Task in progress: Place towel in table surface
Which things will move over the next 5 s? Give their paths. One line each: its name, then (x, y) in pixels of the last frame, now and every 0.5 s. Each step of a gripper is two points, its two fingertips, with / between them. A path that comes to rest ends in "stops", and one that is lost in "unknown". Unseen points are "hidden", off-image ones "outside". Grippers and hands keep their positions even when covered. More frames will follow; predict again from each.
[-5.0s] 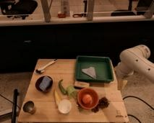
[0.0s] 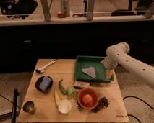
robot's right gripper: (108, 79)/(103, 64) (106, 78)/(101, 64) (104, 77)/(100, 63) (102, 76)/(98, 63) (101, 77)/(97, 64) (99, 77)/(96, 64) (99, 77)/(95, 65) (99, 78)/(95, 66) (99, 78)/(95, 66) (97, 79)/(93, 67) (96, 80)/(90, 69)

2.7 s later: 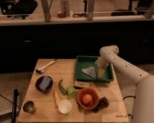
gray towel: (90, 72) (90, 72) (90, 72) (90, 72) (90, 72) (90, 72) (89, 72) (87, 72) (86, 71) (84, 71) (82, 71)
robot's right gripper: (99, 77)/(96, 65) (99, 78)/(95, 65) (99, 78)/(95, 66) (98, 78)/(94, 66) (97, 79)/(92, 68) (95, 80)/(90, 69) (92, 79)/(88, 71) (90, 75)/(89, 74) (90, 74)/(89, 73) (89, 72)/(89, 71) (86, 70)/(85, 69)

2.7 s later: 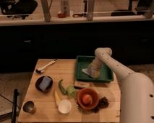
gray towel: (90, 72) (88, 72) (87, 72) (85, 71) (83, 71) (82, 71) (80, 71) (79, 70) (77, 70) (75, 70) (75, 70)
robot's right gripper: (95, 80)/(89, 69) (90, 77)/(88, 72) (90, 74)/(89, 74) (89, 73)/(89, 72) (88, 71)/(87, 70) (85, 69)/(84, 68) (81, 71)/(80, 70) (77, 72)/(77, 71) (75, 73)/(75, 72) stops

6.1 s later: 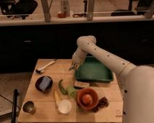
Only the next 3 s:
gray towel: (74, 67) (70, 66) (67, 65) (64, 65) (63, 66) (62, 68) (62, 69)
robot's right gripper: (74, 70)/(73, 69) (69, 68)/(69, 67) (67, 67)/(66, 66) (64, 67)/(63, 67) (62, 69)/(62, 69) (62, 70)/(61, 70) (62, 71)/(61, 71)

